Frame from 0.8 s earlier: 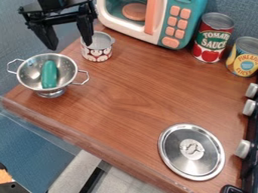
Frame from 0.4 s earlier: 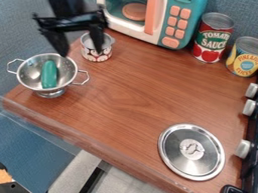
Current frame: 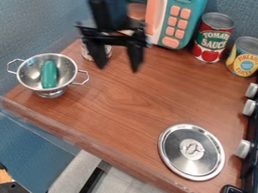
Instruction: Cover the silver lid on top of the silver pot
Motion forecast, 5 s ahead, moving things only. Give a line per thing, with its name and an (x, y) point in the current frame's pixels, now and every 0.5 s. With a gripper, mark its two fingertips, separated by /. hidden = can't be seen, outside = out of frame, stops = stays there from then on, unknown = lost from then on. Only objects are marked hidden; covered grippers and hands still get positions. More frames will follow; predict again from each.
round silver lid: (191, 152) (191, 152) (191, 152) (191, 152) (193, 154) (196, 157) (185, 143) (156, 113) (128, 83) (98, 58) (67, 56)
black robot gripper: (101, 68)/(135, 72) (130, 93)/(153, 101) (159, 117)/(171, 131) (176, 135)/(186, 152) (183, 147)/(194, 161) (190, 153)/(195, 159) (179, 140)/(183, 146) (150, 110)/(154, 116) (121, 80)/(124, 86) (92, 56)/(94, 61) (59, 54)/(62, 60)

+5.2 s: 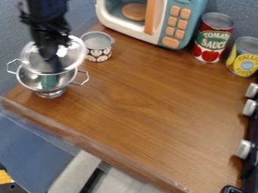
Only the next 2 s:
round silver lid: (54, 55) (42, 65) (40, 71) stops
black robot gripper: (46, 54)/(50, 59) (36, 64)/(40, 69) (34, 71)/(38, 75) (32, 69)/(44, 76) (29, 66)/(55, 77)

